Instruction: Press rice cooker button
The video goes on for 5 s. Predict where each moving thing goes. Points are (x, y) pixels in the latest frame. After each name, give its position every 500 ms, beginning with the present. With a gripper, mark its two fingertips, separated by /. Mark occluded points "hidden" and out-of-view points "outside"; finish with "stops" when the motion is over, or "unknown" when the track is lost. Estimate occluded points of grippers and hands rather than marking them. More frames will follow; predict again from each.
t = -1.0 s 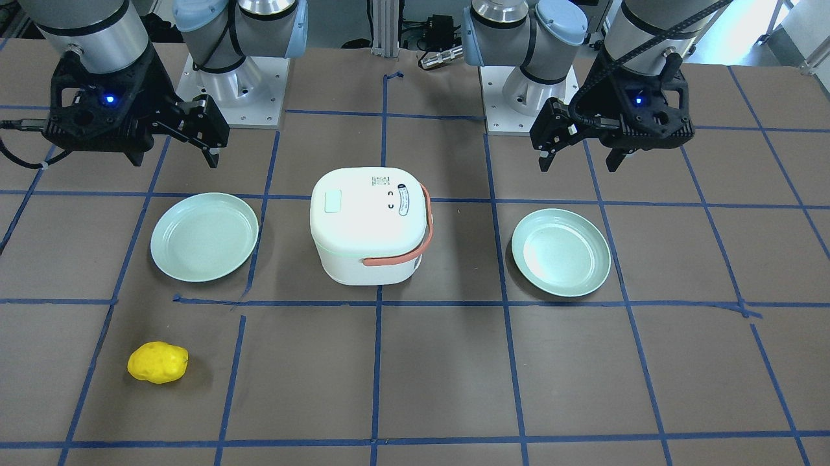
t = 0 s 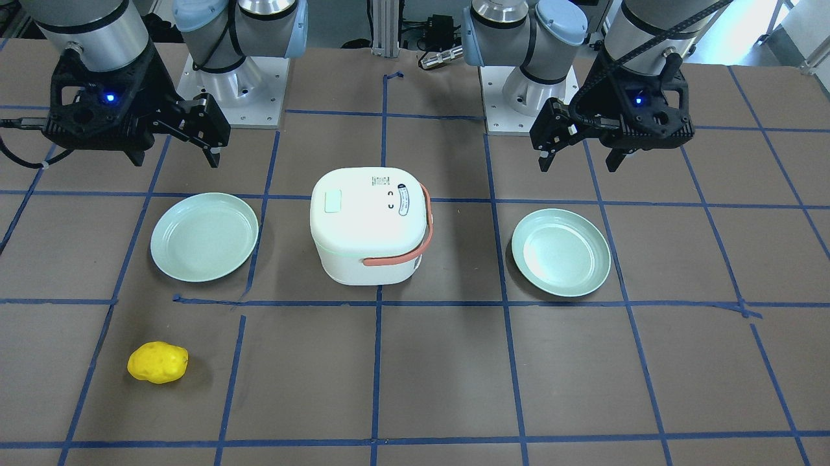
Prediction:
robot's right gripper: (212, 162)/(141, 160) (217, 161)/(147, 159) (219, 161)/(149, 159) (229, 163)/(168, 161) (254, 171)/(245, 171) (293, 190)/(293, 190) (317, 200)/(317, 200) (325, 200)/(325, 200) stops

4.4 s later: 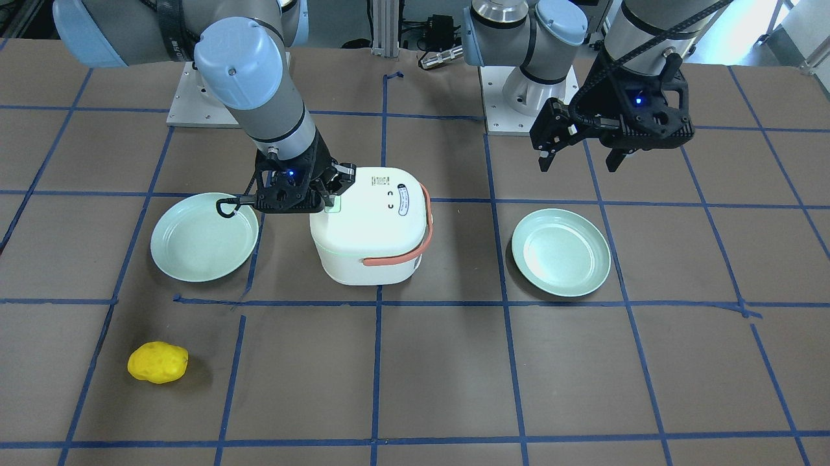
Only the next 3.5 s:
robot's right gripper: (329, 201)/(329, 201) (329, 203)/(329, 203) (333, 203)/(319, 202) (319, 188)/(261, 180) (247, 198)/(182, 191) (215, 188)/(147, 181) (213, 181)/(145, 173) (215, 179)/(147, 171)

